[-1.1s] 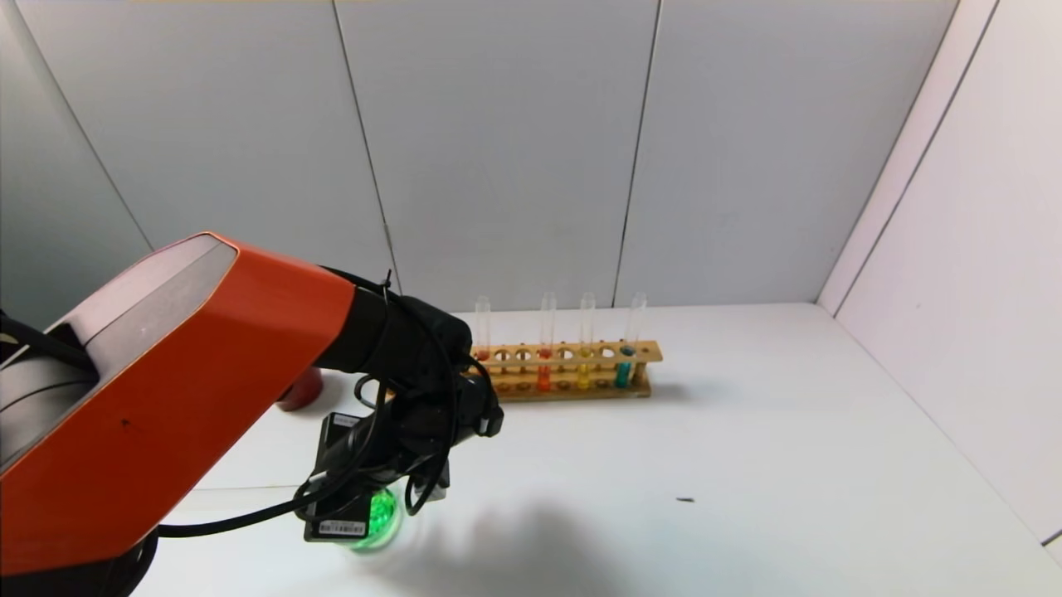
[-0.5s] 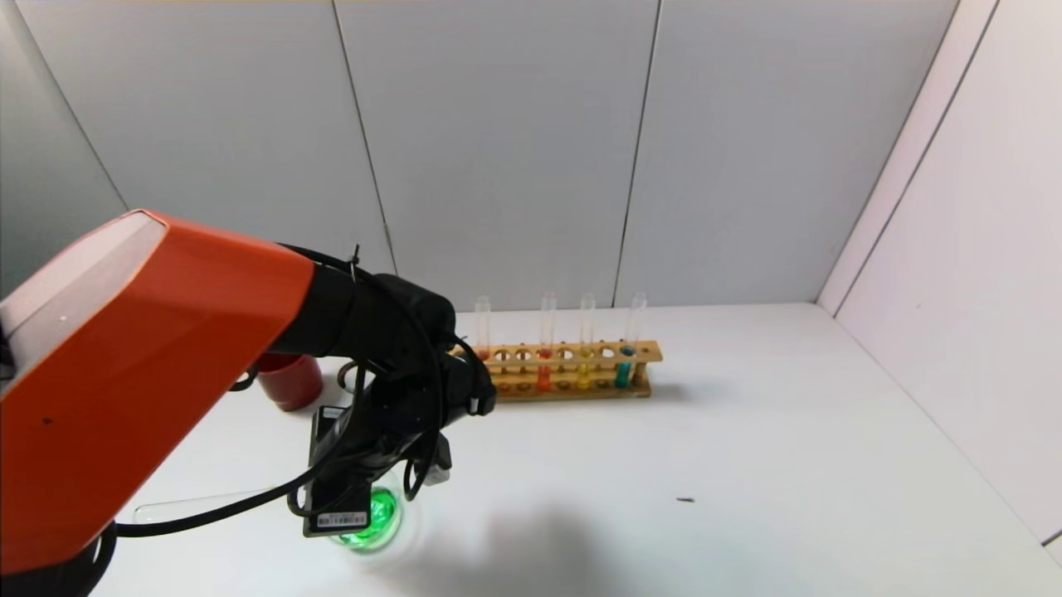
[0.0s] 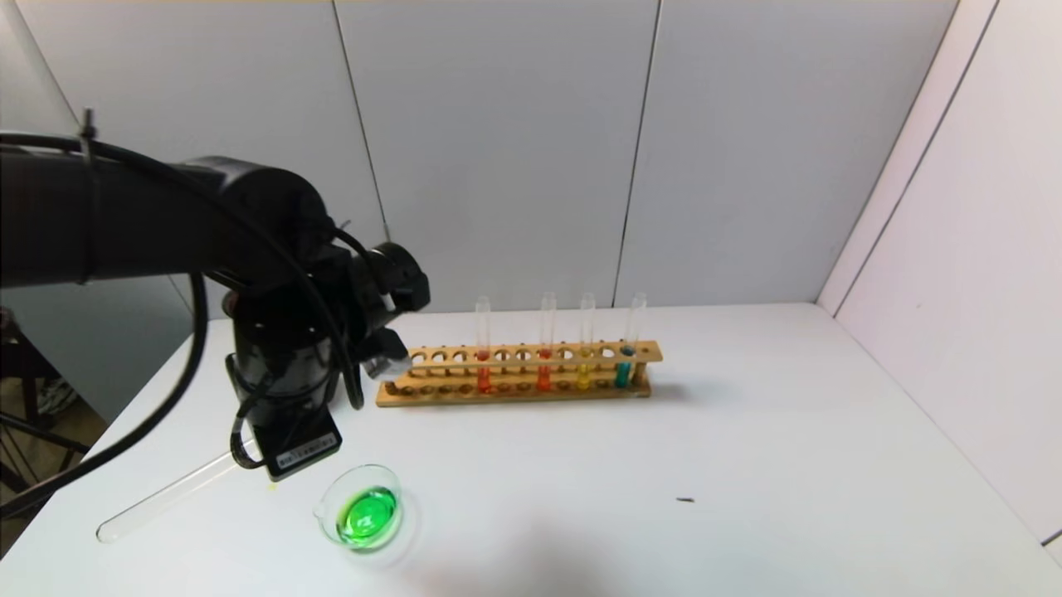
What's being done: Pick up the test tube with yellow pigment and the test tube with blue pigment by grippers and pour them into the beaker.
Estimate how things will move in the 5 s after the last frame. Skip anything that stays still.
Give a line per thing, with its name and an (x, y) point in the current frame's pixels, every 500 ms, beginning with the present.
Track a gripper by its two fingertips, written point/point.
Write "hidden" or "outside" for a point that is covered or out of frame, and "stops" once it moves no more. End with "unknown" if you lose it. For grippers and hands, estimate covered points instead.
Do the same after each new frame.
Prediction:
clear test tube with yellow residue: (202, 478) (189, 419) (223, 356) (268, 308) (281, 303) (287, 311) (285, 321) (282, 332) (280, 340) stops
robot's left gripper: (279, 431)/(286, 444) (224, 355)/(240, 362) (237, 295)/(252, 297) (268, 264)/(281, 264) (282, 264)/(293, 264) (285, 273)/(297, 272) (291, 301)/(302, 301) (288, 316)/(304, 315) (253, 304)/(317, 301) (182, 260)/(275, 261) outside/(126, 293)

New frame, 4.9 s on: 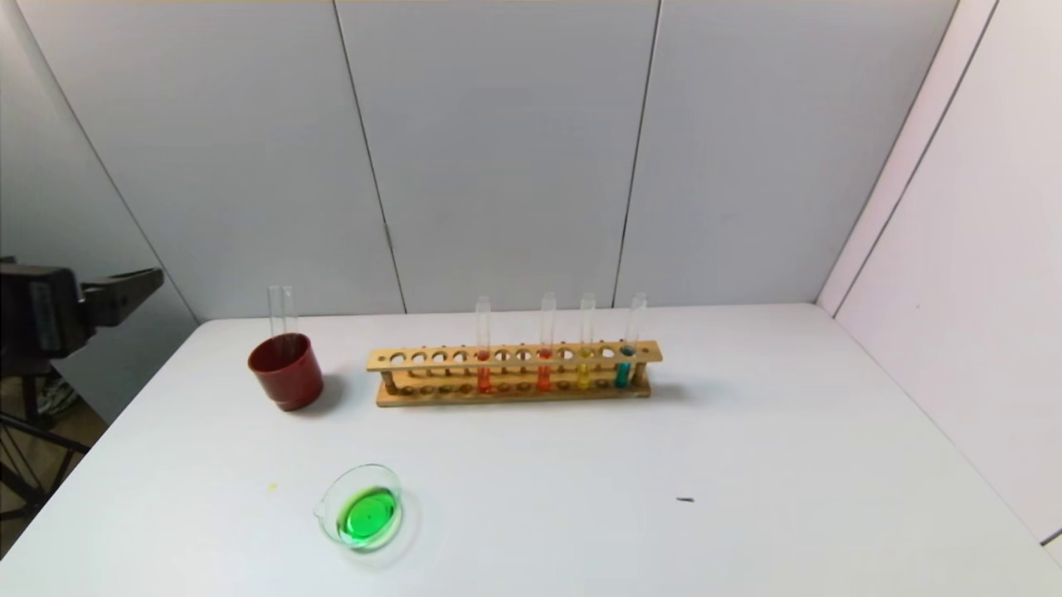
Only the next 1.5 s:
robot's left gripper: (17, 272)/(152, 279) outside outside outside

